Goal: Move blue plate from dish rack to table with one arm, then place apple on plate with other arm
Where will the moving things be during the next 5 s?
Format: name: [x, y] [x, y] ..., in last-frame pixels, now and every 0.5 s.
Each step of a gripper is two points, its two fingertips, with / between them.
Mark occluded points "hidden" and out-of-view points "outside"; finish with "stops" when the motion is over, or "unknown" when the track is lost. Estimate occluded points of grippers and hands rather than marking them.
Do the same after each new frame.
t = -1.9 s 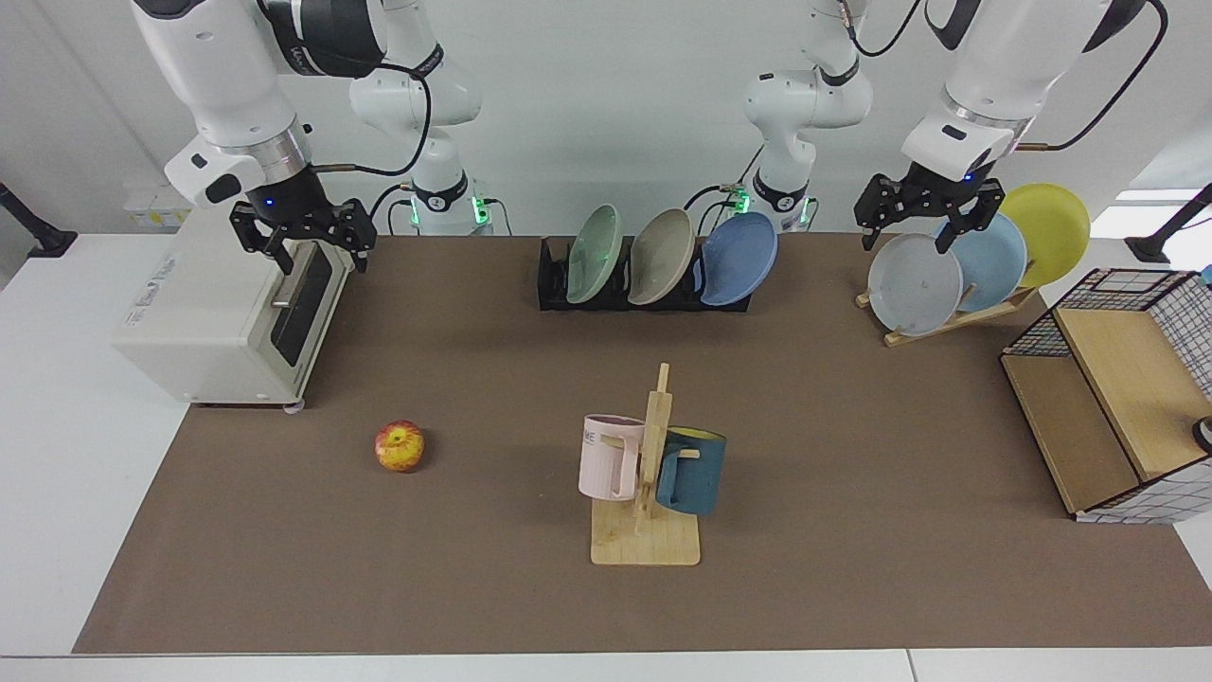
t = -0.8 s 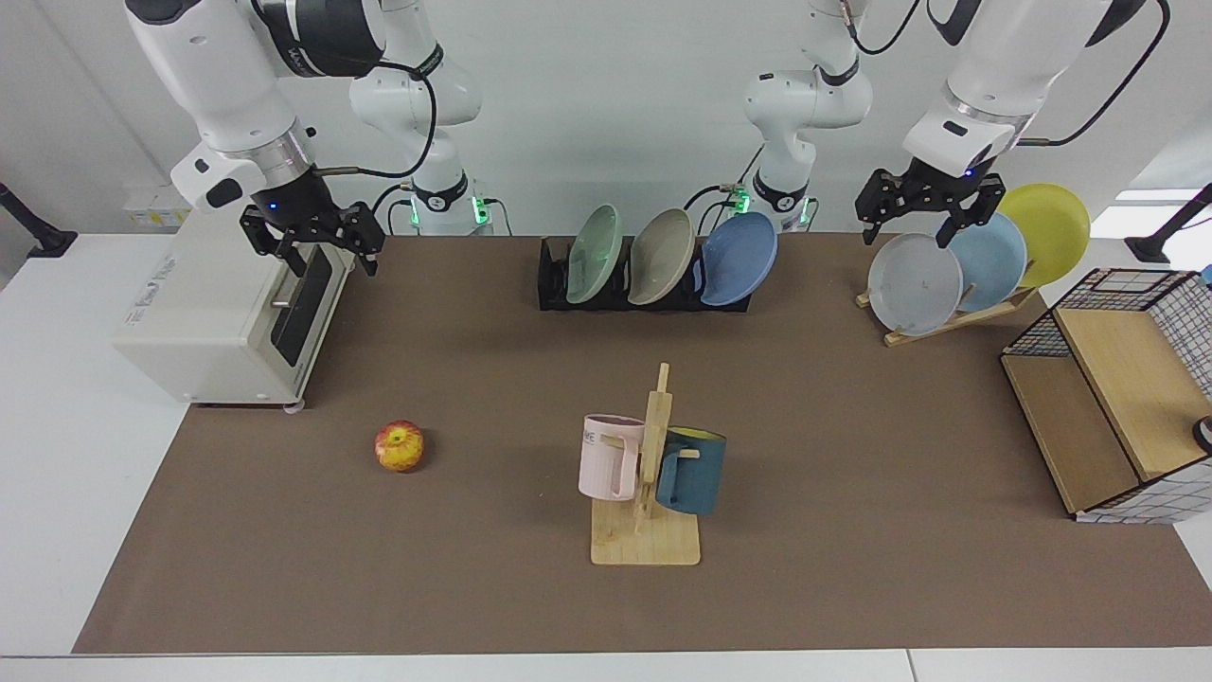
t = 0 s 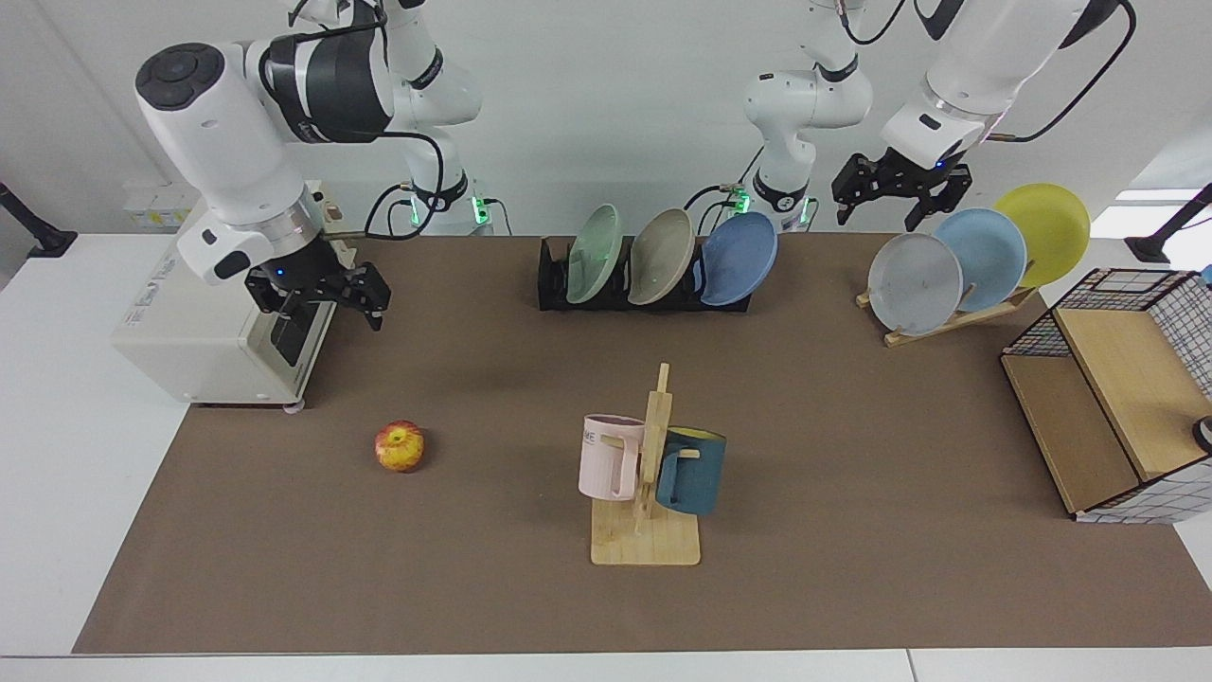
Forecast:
red-yellow apple: [400, 445] [400, 445] [400, 445] [400, 445] [400, 445] [400, 445] [400, 445] [400, 445] [399, 445] [390, 426] [379, 370]
blue plate: [737, 260] [737, 260] [737, 260] [737, 260] [735, 260] [729, 260] [726, 260] [727, 260] [737, 257] [759, 250] [769, 280]
robot's left gripper: [843, 222]/[907, 228] [806, 219]/[862, 226] [775, 238]/[822, 247] [747, 235]/[791, 245] [729, 232]/[774, 241] [710, 228]/[756, 235] [718, 233]/[751, 237] [744, 238]/[750, 238] [750, 234]/[756, 234] [776, 222]/[783, 222] [808, 247]/[815, 247]
robot's right gripper: [310, 328]/[377, 327] [333, 386]/[398, 384] [349, 432]/[411, 429] [360, 443]/[419, 439] [369, 455]/[426, 451] [376, 464]/[430, 459] [378, 464]/[431, 459] [385, 464]/[427, 459] [383, 464]/[425, 459] [373, 445]/[418, 440] [365, 377]/[414, 371]

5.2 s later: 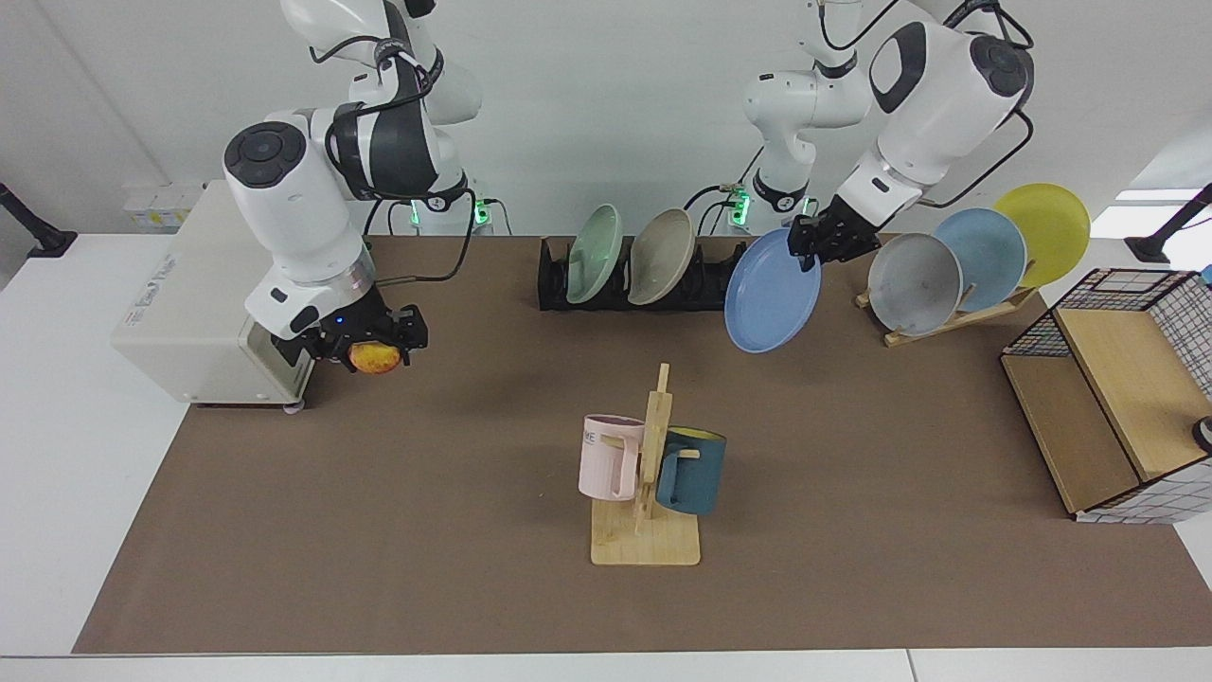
red-yellow apple: [375, 350] [377, 350] [395, 348] [434, 338] [469, 327] [503, 317] [550, 307] [612, 304] [641, 327] [642, 352] [640, 361]
blue plate: [773, 290] [731, 332] [686, 362] [668, 375] [655, 382] stops
robot's left gripper: [800, 269]/[807, 270] [760, 322]/[765, 324] [719, 349]/[723, 351] [695, 367]/[699, 369] [682, 373]/[704, 383] [683, 367]/[711, 379] [758, 328]/[805, 339] [835, 263]/[898, 271] [856, 239]/[922, 246] stops
robot's right gripper: [358, 370]/[408, 364] [359, 369]/[409, 363] [379, 366]/[428, 362] [409, 357]/[457, 354] [454, 342]/[501, 342] [485, 332]/[532, 333] [524, 320]/[569, 321] [593, 316]/[636, 320] [622, 342]/[662, 347] [624, 367]/[662, 373] [622, 375]/[659, 381]

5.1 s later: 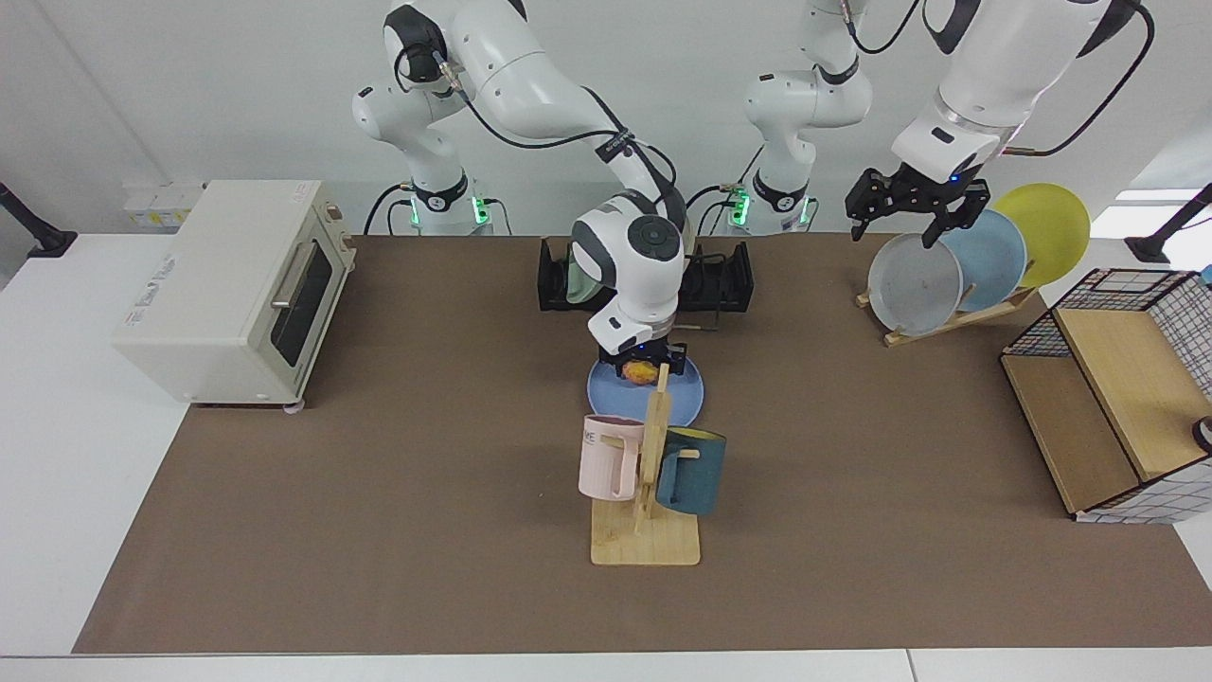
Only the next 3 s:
robot's right gripper: [621, 375]/[659, 381] [615, 358]/[665, 366] [592, 324]/[650, 329] [474, 342]/[536, 340] [352, 337]/[418, 327] [313, 299]/[382, 290] [300, 296]/[369, 289]

